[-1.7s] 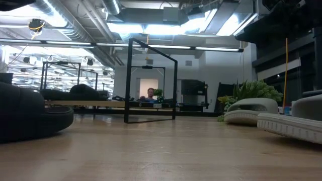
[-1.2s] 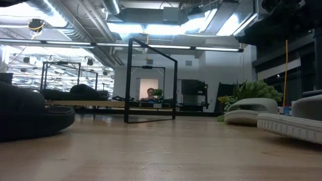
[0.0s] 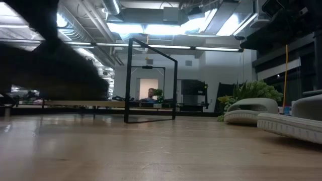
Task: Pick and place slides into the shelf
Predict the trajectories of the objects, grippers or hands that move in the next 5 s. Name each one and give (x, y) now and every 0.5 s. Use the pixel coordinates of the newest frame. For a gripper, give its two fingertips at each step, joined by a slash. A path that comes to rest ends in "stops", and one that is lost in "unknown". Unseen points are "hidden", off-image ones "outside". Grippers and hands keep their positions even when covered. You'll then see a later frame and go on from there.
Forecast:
black slide sandal: (49, 73) (54, 62) (67, 56) (86, 56) (101, 63) (93, 81) (93, 86) (93, 88) (91, 89) (89, 90) (88, 90)
robot's left gripper: (56, 42)/(56, 42) (73, 34)/(73, 34) (84, 45)/(84, 45) (98, 46)/(98, 46) (110, 52)/(110, 52) (104, 70)/(104, 70) (105, 74)/(105, 74) (102, 78)/(102, 78) (99, 79)/(99, 79) (96, 81)/(96, 81) (94, 81)/(94, 81)

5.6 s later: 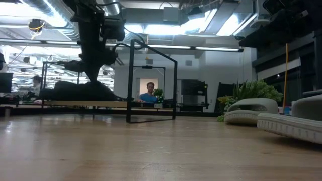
robot's left gripper: (93, 82)/(93, 82) (94, 82)/(92, 83) (95, 80)/(91, 83) (96, 80)/(92, 83) (87, 80)/(83, 83) (90, 75)/(86, 77) (99, 72)/(97, 73) (106, 74)/(106, 74) (102, 90)/(102, 90) (98, 97)/(98, 97) (92, 96)/(92, 96)

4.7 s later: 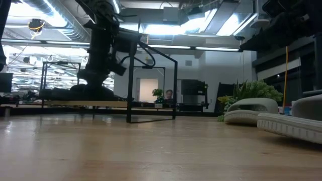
robot's left gripper: (95, 96)/(95, 96) (93, 96)/(93, 96) (93, 96)/(93, 96) (93, 96)/(93, 96) (91, 96)/(91, 96) (97, 93)/(97, 93) (98, 93)/(98, 93) (99, 93)/(99, 93) (99, 93)/(99, 93) (100, 89)/(100, 89) (115, 67)/(115, 67)

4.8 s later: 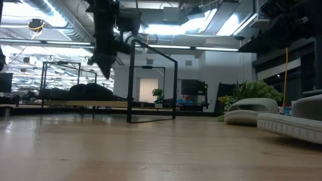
beige slide sandal: (251, 112) (251, 112) (251, 112) (251, 112) (251, 112) (251, 112) (251, 112) (251, 112) (249, 112) (248, 110) (242, 99)
robot's left gripper: (107, 78)/(107, 78) (120, 47)/(120, 47) (123, 42)/(123, 42) (109, 53)/(109, 53) (89, 45)/(89, 45) (83, 42)/(83, 42) (87, 45)/(87, 45) stops
robot's right gripper: (243, 52)/(237, 55) (243, 53)/(236, 56) (242, 51)/(235, 54) (241, 49)/(235, 54) (244, 44)/(238, 50) (253, 68)/(252, 75) (250, 82)/(253, 88) (245, 99)/(248, 104) (246, 104)/(248, 109) (244, 104)/(244, 105) (239, 93)/(239, 93)

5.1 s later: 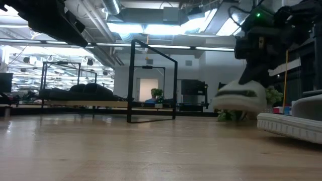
beige slide sandal: (241, 97) (227, 69) (206, 45) (185, 21) (151, 26) (128, 55) (125, 64) (126, 64) (123, 70) (119, 78) (119, 79)
robot's left gripper: (86, 45)/(86, 45) (88, 43)/(88, 43) (95, 40)/(95, 40) (97, 13)/(97, 13) (94, 7)/(94, 7) (93, 12)/(93, 12) stops
robot's right gripper: (237, 88)/(237, 88) (230, 59)/(229, 60) (222, 29)/(221, 30) (187, 12)/(187, 13) (149, 17)/(149, 18) (130, 44)/(130, 45) (124, 55)/(124, 55) (125, 47)/(125, 48) (122, 66)/(122, 66) (120, 68)/(120, 69) (120, 68)/(121, 69)

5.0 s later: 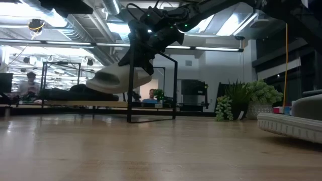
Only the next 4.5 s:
beige slide sandal: (119, 79) (105, 89) stops
robot's left gripper: (93, 12)/(93, 12) (93, 12)/(93, 12) (92, 11)/(92, 11) (92, 11)/(92, 11) (91, 15)/(91, 15) (91, 15)/(91, 15) (90, 15)/(90, 15) (91, 16)/(91, 16) (100, 37)/(100, 37) (89, 35)/(89, 35)
robot's right gripper: (120, 68)/(121, 69) (116, 63)/(119, 68) (117, 46)/(118, 50) (126, 36)/(126, 36) (114, 35)/(114, 35) (139, 10)/(139, 11) (187, 12)/(187, 12) (214, 30)/(214, 30) (214, 35)/(214, 35) (215, 36)/(215, 36)

